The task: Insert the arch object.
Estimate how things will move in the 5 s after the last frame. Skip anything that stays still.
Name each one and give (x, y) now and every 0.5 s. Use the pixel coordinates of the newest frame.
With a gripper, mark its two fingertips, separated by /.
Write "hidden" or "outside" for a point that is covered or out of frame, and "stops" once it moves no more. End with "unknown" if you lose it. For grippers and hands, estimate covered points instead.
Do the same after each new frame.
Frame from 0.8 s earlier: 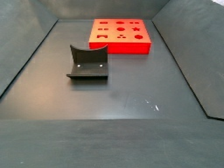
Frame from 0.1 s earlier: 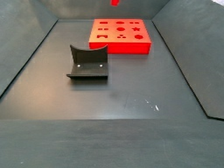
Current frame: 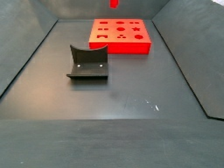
red arch-shaped peg: (114, 4) (112, 8) (110, 10) (108, 11) (106, 14) (102, 17) (100, 19) (101, 19) (103, 22) (104, 25) (104, 27)
robot gripper: outside outside outside outside (103, 1)/(103, 0) (101, 3)/(101, 1) (98, 4)/(99, 2) (99, 5)/(99, 3) (102, 11)/(102, 9) (103, 16)/(103, 14) (103, 18)/(104, 16)

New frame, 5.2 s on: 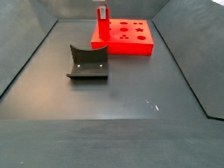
red arch-shaped peg: (104, 27) (107, 29) (108, 29) (109, 29) (109, 29) (107, 29) stops
red block with shaped holes: (123, 37) (126, 38) stops
robot gripper: (103, 19)/(103, 16) (107, 21)/(107, 18) (108, 21)/(108, 18) (108, 21)/(108, 18) (109, 21)/(109, 18) (105, 21)/(106, 18) (107, 21)/(108, 18) (108, 21)/(109, 18) (106, 20)/(107, 18) stops

